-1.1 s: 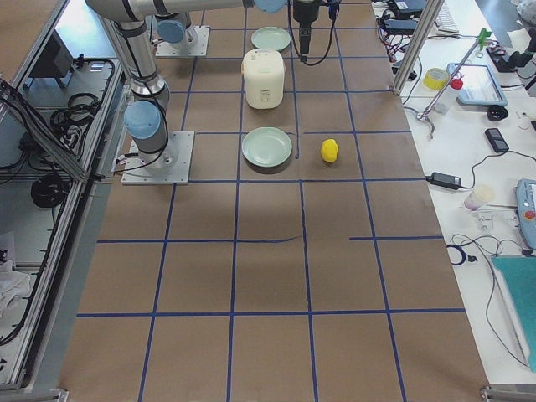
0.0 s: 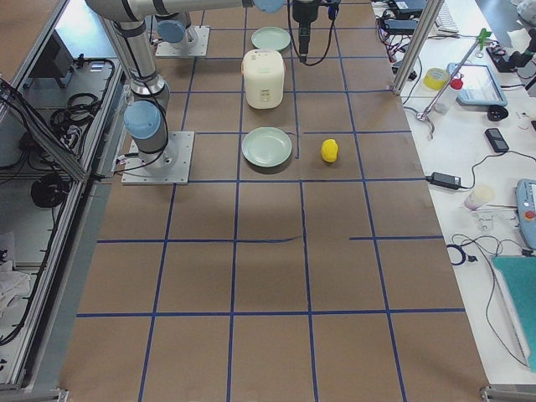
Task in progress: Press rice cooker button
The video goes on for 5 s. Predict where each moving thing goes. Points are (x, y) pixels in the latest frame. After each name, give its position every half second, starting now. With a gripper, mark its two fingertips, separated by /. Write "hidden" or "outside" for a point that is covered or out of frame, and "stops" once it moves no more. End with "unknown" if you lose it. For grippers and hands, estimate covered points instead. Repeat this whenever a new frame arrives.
cream rice cooker lid: (263, 63) (263, 63) (263, 63) (263, 63) (263, 63) (263, 63) (263, 63) (263, 62) (261, 55) (261, 48) (261, 41)
black robot gripper: (302, 62)/(304, 62) (299, 61)/(301, 61) (295, 60)/(297, 60) (284, 64)/(285, 64) (270, 69)/(272, 69) (268, 70)/(269, 70) (266, 71)/(268, 71) (268, 71)/(269, 71) (280, 64)/(281, 64) (287, 64)/(288, 64) (294, 64)/(296, 64)

